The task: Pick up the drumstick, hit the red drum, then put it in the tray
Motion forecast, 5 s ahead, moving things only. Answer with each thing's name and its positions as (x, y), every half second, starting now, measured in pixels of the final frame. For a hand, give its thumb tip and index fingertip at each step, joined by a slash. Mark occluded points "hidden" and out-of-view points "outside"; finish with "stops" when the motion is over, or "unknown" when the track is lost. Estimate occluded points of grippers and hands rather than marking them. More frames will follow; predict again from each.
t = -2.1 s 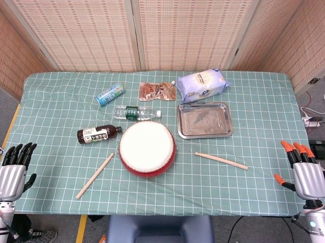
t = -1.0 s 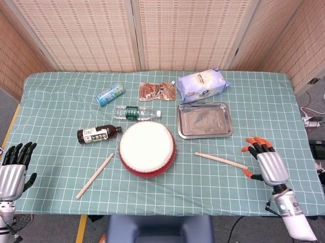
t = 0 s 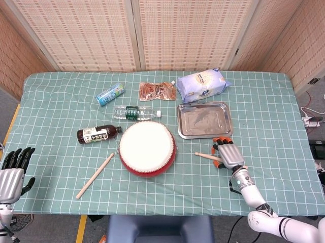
wooden drumstick: (221, 160) (221, 160) (219, 154) (216, 147) (221, 144) (220, 145) (221, 150) (215, 151) (211, 156) (214, 158) (216, 152)
left robot hand with black fingers: (34, 178)/(34, 148) (32, 179)/(32, 149) (31, 179)/(31, 149) (33, 179)/(34, 149) (34, 180)/(35, 150) (35, 180)/(37, 151) (36, 181)/(38, 151) stops
right robot hand with orange fingertips: (214, 161)/(213, 154) (213, 161)/(211, 155) (210, 156)/(209, 151) (215, 147)/(215, 142) (221, 142)/(219, 137) (216, 145)/(214, 140) (210, 152)/(208, 146) (204, 161)/(205, 156) (200, 168)/(212, 164) (203, 167)/(216, 166) (208, 160)/(218, 160)

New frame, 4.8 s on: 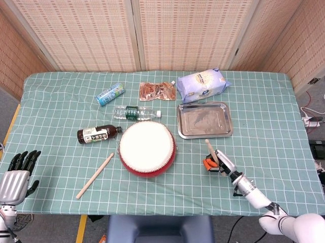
wooden drumstick: (215, 158) (218, 144) (203, 126) (186, 130) (180, 127) (180, 128) (180, 129) (178, 126) (178, 127) (182, 130) (182, 130)
right robot hand with orange fingertips: (206, 166)/(216, 166) (211, 151)/(221, 151) (202, 133)/(210, 132) (184, 134)/(191, 133) (180, 132)/(188, 131) (180, 132)/(188, 132) (180, 133)/(188, 133) (177, 130)/(186, 131) (176, 131)/(186, 132) (181, 133)/(189, 133) (181, 134)/(189, 133)

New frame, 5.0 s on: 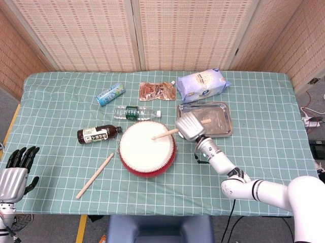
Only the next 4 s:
wooden drumstick: (182, 130) (179, 125) (181, 129) (187, 123) (202, 116) (204, 117) (204, 121) stops
right robot hand with orange fingertips: (181, 134)/(189, 133) (177, 129)/(186, 131) (180, 133)/(188, 133) (186, 127)/(194, 128) (201, 120)/(209, 122) (203, 122)/(208, 121) (205, 125)/(203, 112) (211, 127)/(207, 98) (216, 129)/(212, 103)

